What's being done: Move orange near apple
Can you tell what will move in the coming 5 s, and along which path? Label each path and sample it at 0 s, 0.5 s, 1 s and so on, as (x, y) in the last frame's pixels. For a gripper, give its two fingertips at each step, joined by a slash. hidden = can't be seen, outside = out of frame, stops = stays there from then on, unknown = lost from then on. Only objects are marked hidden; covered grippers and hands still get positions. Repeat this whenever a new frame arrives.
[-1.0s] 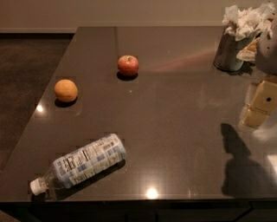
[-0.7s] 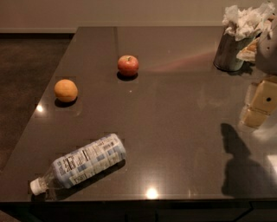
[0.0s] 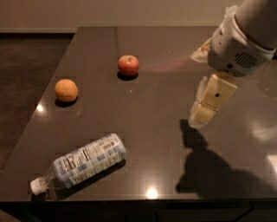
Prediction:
orange: (66, 91) (66, 91) (66, 91) (66, 91) (66, 91) (66, 91) (66, 91) (68, 89) (70, 88) (83, 79) (103, 69)
robot gripper: (195, 124)/(193, 58) (144, 122)/(151, 58) (100, 120)/(115, 59) (76, 116)/(95, 61) (63, 113)/(80, 65) (54, 113)/(71, 69) (45, 114)/(63, 73) (53, 105)/(66, 78) (61, 96)/(68, 82) (74, 87)/(82, 73) (93, 76)/(100, 63)

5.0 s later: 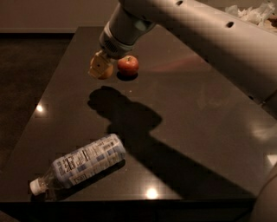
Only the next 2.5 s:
orange: (103, 69) (121, 68) (133, 71) (135, 74) (136, 77) (138, 77)
robot gripper: (93, 76)/(100, 63) (112, 74)/(118, 62) (125, 78)/(130, 65) (127, 82)/(133, 69) (128, 85)/(134, 72) (130, 85)/(136, 72)

